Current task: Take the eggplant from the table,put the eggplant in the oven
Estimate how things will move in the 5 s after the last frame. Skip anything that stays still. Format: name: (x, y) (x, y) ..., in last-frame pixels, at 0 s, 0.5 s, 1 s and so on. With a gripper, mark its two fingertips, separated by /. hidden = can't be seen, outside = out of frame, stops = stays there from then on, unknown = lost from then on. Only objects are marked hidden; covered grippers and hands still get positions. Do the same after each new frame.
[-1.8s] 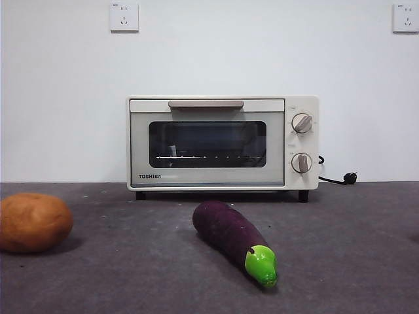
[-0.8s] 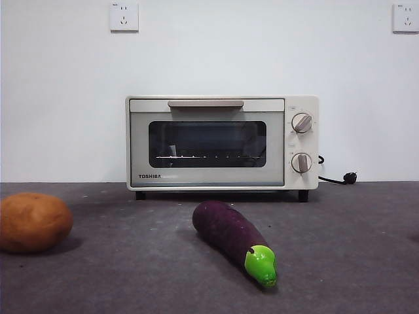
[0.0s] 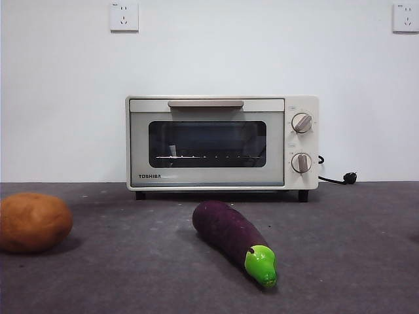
oven door with glass window: (207, 143) (207, 143) (207, 143) (207, 143) (207, 143) (207, 143) (207, 143) (207, 144) (207, 147) (206, 161) (207, 186)
left gripper: outside outside (156, 22)/(158, 19) (175, 64)/(178, 61) (186, 91)/(189, 88) (189, 99)/(192, 96) (193, 101)/(196, 97) (220, 106)/(223, 102) (245, 114)/(248, 110) (262, 112)/(266, 108) (267, 111)/(271, 107)

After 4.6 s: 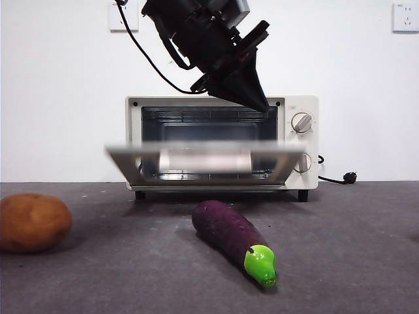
oven door with glass window: (206, 166) (207, 191) stops
right gripper: outside outside outside outside outside outside (255, 18)/(323, 62) (224, 92)/(298, 126) (199, 183)/(282, 199) (190, 214)/(273, 223) (219, 231)/(258, 232)

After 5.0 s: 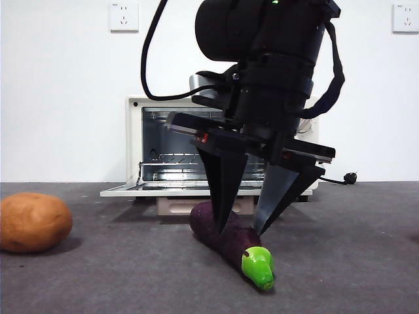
purple eggplant: (230, 241) (222, 181) (218, 122) (244, 115) (219, 133) (234, 139) (238, 145) (237, 149) stops
right gripper: (219, 233)/(258, 234) (215, 188)/(250, 188) (214, 140)/(246, 138) (237, 125)/(261, 130) (206, 139)/(220, 150) (223, 143)/(235, 151) (222, 139)/(246, 153) (218, 137)/(251, 156) (214, 142)/(251, 160) (224, 78)/(265, 99) outside

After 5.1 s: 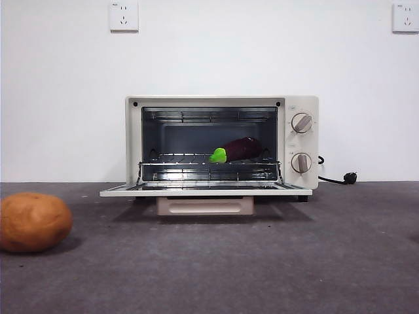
left gripper: outside outside outside outside outside (88, 28)/(92, 25) (94, 64)/(98, 60) (87, 135)/(91, 132) (84, 183)/(88, 179) (91, 213)/(95, 209) (108, 218)/(112, 213)

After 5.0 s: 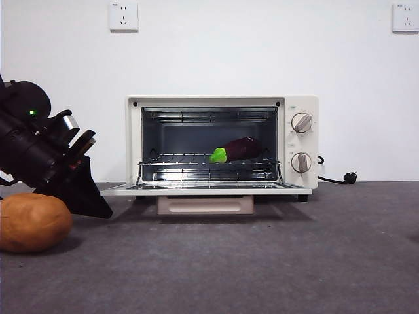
purple eggplant: (237, 150) (238, 148) (237, 143) (235, 141) (234, 145) stops
oven door with glass window: (207, 190) (208, 183) (208, 165) (207, 148) (207, 143) stops
left gripper: (109, 218)/(113, 213) (116, 209)/(120, 204) (130, 188)/(133, 183) (141, 152)/(145, 147) (145, 122)/(147, 118) (143, 120)/(146, 115) (139, 89)/(141, 85) outside outside outside outside

